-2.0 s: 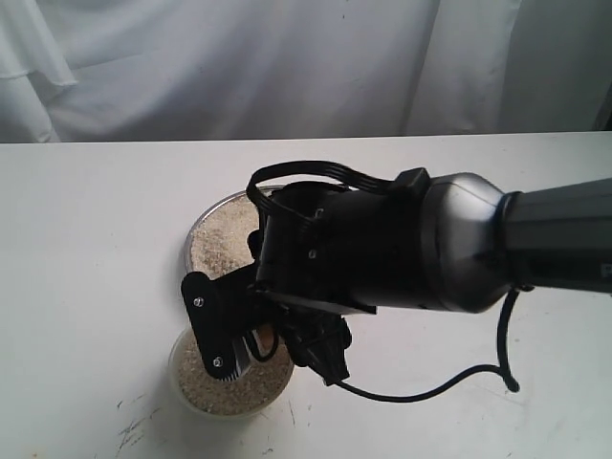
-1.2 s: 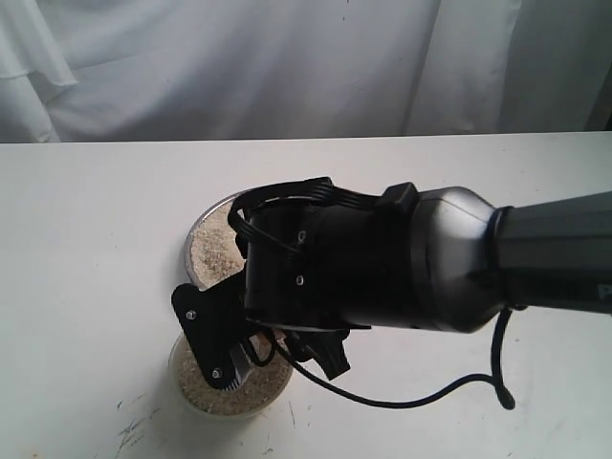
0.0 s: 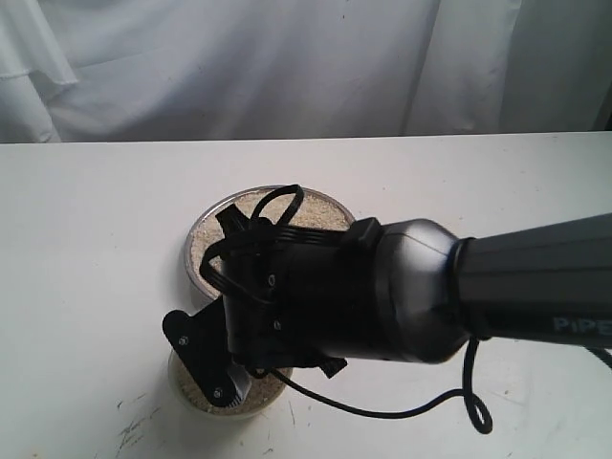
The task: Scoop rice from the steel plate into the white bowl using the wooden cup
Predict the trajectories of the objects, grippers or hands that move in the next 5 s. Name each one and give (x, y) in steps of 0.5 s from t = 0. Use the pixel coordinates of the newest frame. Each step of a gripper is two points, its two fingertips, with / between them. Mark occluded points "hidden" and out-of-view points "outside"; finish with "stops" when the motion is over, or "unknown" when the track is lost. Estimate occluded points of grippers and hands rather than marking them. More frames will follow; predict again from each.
wooden cup: hidden hidden hidden hidden (239, 263) (281, 206) (298, 170) (281, 165) (251, 173) (239, 179) (257, 182)
robot's right gripper: (302, 312)/(261, 253) (303, 309)/(257, 252) (294, 304)/(246, 247) (287, 290)/(231, 240) (290, 308)/(255, 241) (297, 232)/(299, 161) (317, 175)/(309, 112) (317, 183)/(303, 124) (286, 214)/(287, 154) (231, 197)/(263, 148) (243, 186)/(280, 142)

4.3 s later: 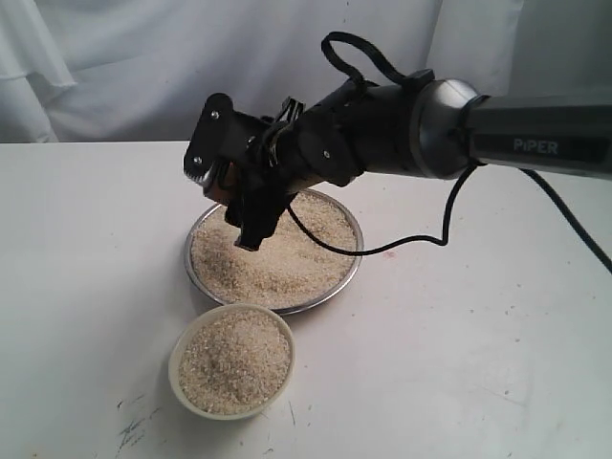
wooden cup: (232, 178) (250, 181) (267, 184) (285, 187) (288, 190) (291, 192) (288, 204) (281, 223) (273, 230) (265, 224) (270, 218)
robot's right gripper: (241, 213)/(260, 156) (232, 193)/(267, 146) (240, 189)/(279, 146) (286, 208)/(290, 150) (326, 223)/(308, 170) (324, 195)/(295, 146) (321, 200)/(290, 156) (315, 222)/(283, 182) (301, 238)/(274, 194) (285, 244)/(270, 194) (275, 248)/(268, 196)

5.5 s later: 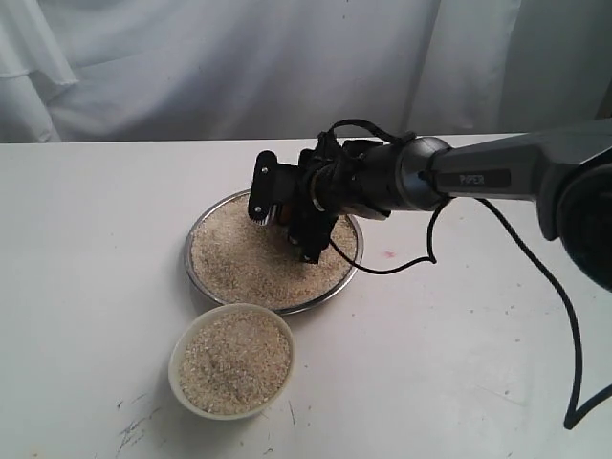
wooden cup: (289, 203) (274, 178) (263, 155) (265, 140) (266, 134) (295, 173) (276, 213) (258, 253) (252, 278) (257, 283) (258, 288)
robot's right gripper: (297, 227)/(305, 177) (272, 207)/(303, 163) (249, 188)/(292, 156) (244, 173)/(290, 147) (247, 161)/(298, 130) (276, 206)/(324, 164) (260, 255)/(299, 194) (256, 314)/(275, 238) (264, 314)/(267, 234) (271, 318)/(264, 241) (285, 310)/(264, 238)

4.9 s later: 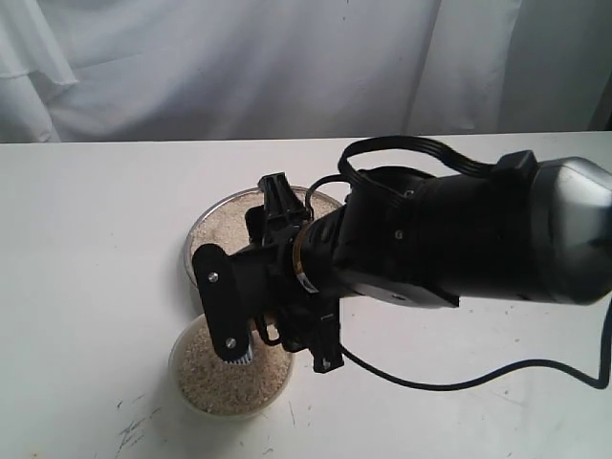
wooden cup: (258, 289) (258, 287) (258, 285) (257, 286) (257, 295) (256, 303) (253, 305) stops
robot's right gripper: (283, 311)/(263, 239) (285, 311)/(261, 240) (291, 311)/(262, 243) (294, 301)/(260, 236) (290, 308)/(254, 244) (294, 313)/(254, 252) (293, 306)/(251, 248) (288, 306)/(243, 249) (291, 308)/(242, 256) (292, 299)/(240, 251) (290, 289)/(235, 245)

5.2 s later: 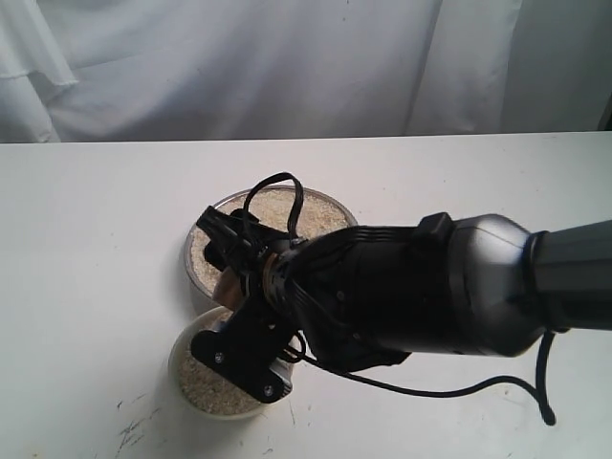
wooden cup: (251, 305) (238, 270) (225, 236) (227, 178) (276, 140) (364, 131) (460, 124) (445, 164) (479, 175) (445, 212) (423, 234)
robot's right gripper: (289, 283)/(232, 242) (284, 270)/(222, 236) (268, 267)/(227, 206) (208, 223)/(236, 141) (250, 191)/(297, 131) (345, 171)/(395, 122) (422, 153)/(479, 118) (407, 186)/(456, 156) (438, 194)/(484, 166) (404, 241)/(432, 206) (386, 263)/(410, 228)

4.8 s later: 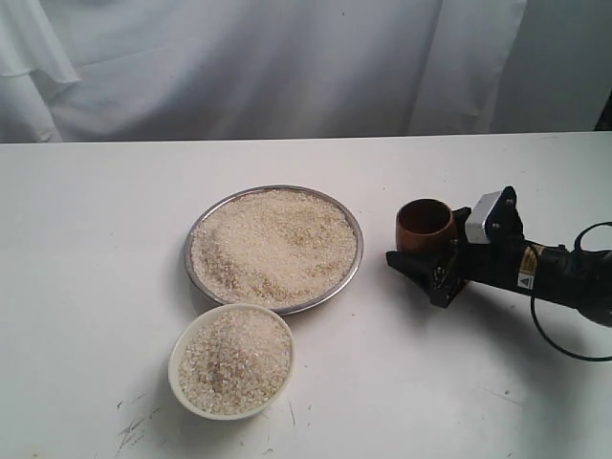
wooden cup: (426, 234) (420, 233) (415, 231) stops
robot's right gripper: (391, 256)/(416, 222) (374, 258)/(400, 225) (376, 241)/(413, 216) (374, 221)/(413, 195) (383, 142)/(422, 116) outside outside outside outside stops

